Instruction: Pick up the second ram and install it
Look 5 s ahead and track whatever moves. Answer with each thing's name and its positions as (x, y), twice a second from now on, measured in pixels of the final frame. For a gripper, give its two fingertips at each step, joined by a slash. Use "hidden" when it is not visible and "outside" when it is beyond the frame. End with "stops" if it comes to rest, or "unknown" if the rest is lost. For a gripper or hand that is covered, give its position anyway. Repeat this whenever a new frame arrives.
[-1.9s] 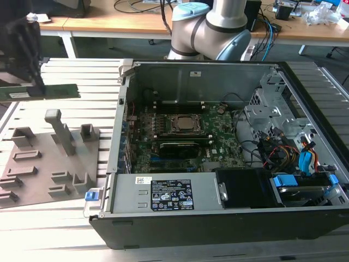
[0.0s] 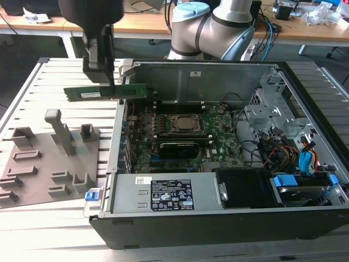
green RAM stick: (105, 93) (128, 93) (145, 93) (161, 93) (177, 93) (193, 93) (207, 93) (218, 93) (228, 93) (230, 91) (228, 88)
gripper: (109, 101)/(109, 103) (124, 101)/(124, 102) (150, 100)/(150, 102) (165, 100)/(165, 101) (179, 100)/(179, 101) (194, 99)/(194, 101) (206, 99)/(207, 101) (217, 99)/(218, 100) (229, 99)/(230, 100) (231, 99)/(232, 100) (228, 97)/(228, 98)

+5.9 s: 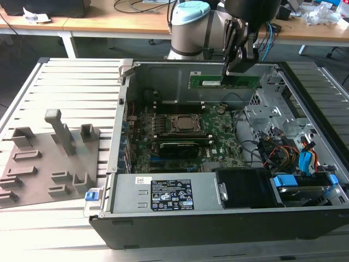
green RAM stick: (224, 82) (223, 83) (222, 84) (222, 85) (222, 87) (221, 89) (220, 92) (220, 94) (219, 96) (217, 98) (214, 100)
gripper: (223, 87)/(223, 88) (221, 89)/(222, 90) (221, 90)/(222, 91) (221, 90)/(221, 92) (221, 91)/(221, 93) (220, 93)/(221, 94) (220, 97)/(220, 98) (219, 99)/(219, 100) (218, 101)/(219, 102) (216, 103)/(216, 104) (214, 104)/(214, 106)

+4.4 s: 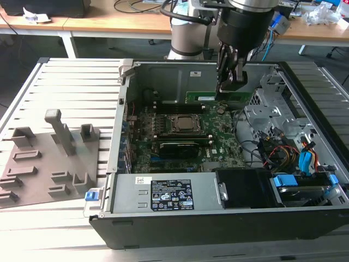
green RAM stick: (218, 98) (214, 99) (213, 102) (213, 104) (212, 105) (212, 107) (211, 108) (210, 110) (210, 112) (209, 114) (209, 115)
gripper: (217, 102)/(217, 104) (214, 104)/(214, 105) (213, 106)/(213, 107) (212, 108)/(213, 109) (212, 109)/(212, 110) (212, 110)/(212, 112) (211, 112)/(211, 113) (210, 114)/(211, 115) (210, 116)/(210, 117) (209, 118)/(209, 119) (209, 119)/(209, 120)

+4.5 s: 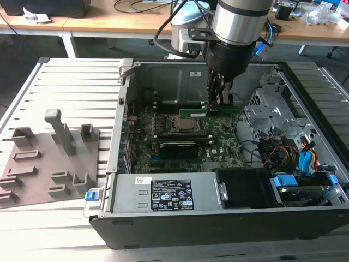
green RAM stick: (209, 114) (209, 115) (208, 116) (207, 118) (205, 120) (203, 121) (203, 123) (202, 124) (202, 125) stops
gripper: (209, 118)/(209, 119) (209, 119)/(209, 120) (208, 121)/(208, 122) (206, 122)/(207, 124) (204, 124)/(204, 125) (204, 125)/(204, 126) (203, 127)/(203, 128) (203, 128)/(203, 129) (202, 129)/(203, 130) stops

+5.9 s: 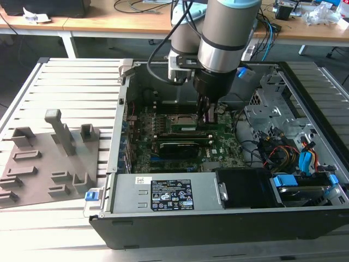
green RAM stick: (198, 128) (197, 128) (197, 129) (195, 129) (194, 130) (193, 130) (188, 130) (185, 131) (185, 132) stops
gripper: (199, 131)/(199, 132) (198, 131)/(198, 132) (197, 132)/(197, 133) (197, 133)/(197, 134) (196, 133)/(196, 134) (194, 134)/(194, 135) (188, 134)/(188, 135) (185, 134)/(185, 135) (185, 136)/(185, 137) stops

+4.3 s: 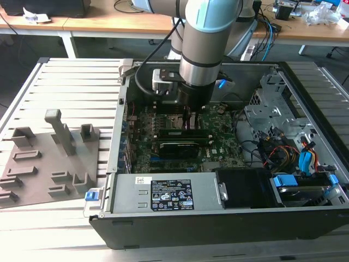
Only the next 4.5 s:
gripper: (185, 136)/(185, 137) (184, 136)/(184, 137) (184, 137)/(184, 138) (184, 137)/(185, 138) (184, 138)/(184, 139) (184, 138)/(184, 139) (185, 133)/(185, 136) (185, 128)/(185, 128) stops

